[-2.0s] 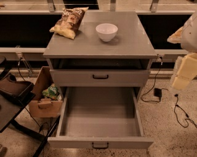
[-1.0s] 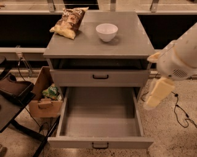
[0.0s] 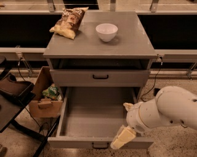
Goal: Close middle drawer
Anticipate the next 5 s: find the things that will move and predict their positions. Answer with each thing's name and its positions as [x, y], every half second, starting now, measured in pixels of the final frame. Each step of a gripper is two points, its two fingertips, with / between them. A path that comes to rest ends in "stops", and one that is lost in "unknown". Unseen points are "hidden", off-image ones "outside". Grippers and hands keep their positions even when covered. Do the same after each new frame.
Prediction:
grey drawer with black handle: [100, 118] [100, 118] [100, 118] [100, 118] [100, 118] [100, 118] [100, 118] [100, 117] [100, 115] [100, 113] [100, 110]
robot gripper: [124, 105]/[114, 147] [123, 111]/[112, 149] [119, 129]/[109, 156] [117, 140]/[108, 156] outside outside outside [115, 147]/[108, 155] [118, 141]/[110, 151] [120, 137]/[113, 145] [121, 132]/[115, 140]

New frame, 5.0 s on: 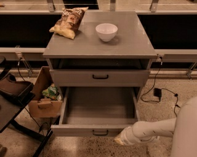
grey drawer with black handle: [100, 110] [100, 105] [100, 102] [100, 100] [100, 98] [100, 97] [100, 95] [100, 94] stops
robot gripper: [121, 132]/[115, 140] [121, 127]/[115, 135] [121, 120]/[116, 126] [121, 115]/[116, 122] [120, 110]/[115, 117] [121, 109]/[116, 115] [121, 107]/[118, 114] [123, 105]/[119, 111] [124, 103]/[120, 110] stops

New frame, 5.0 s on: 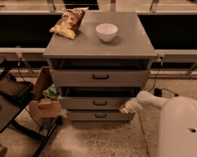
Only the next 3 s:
robot gripper: [124, 103]/[119, 110] [123, 104]/[118, 112] [122, 105]/[117, 114] [121, 107]/[117, 116] [123, 112]/[120, 119] [130, 120]/[130, 129] [145, 130]/[146, 139]

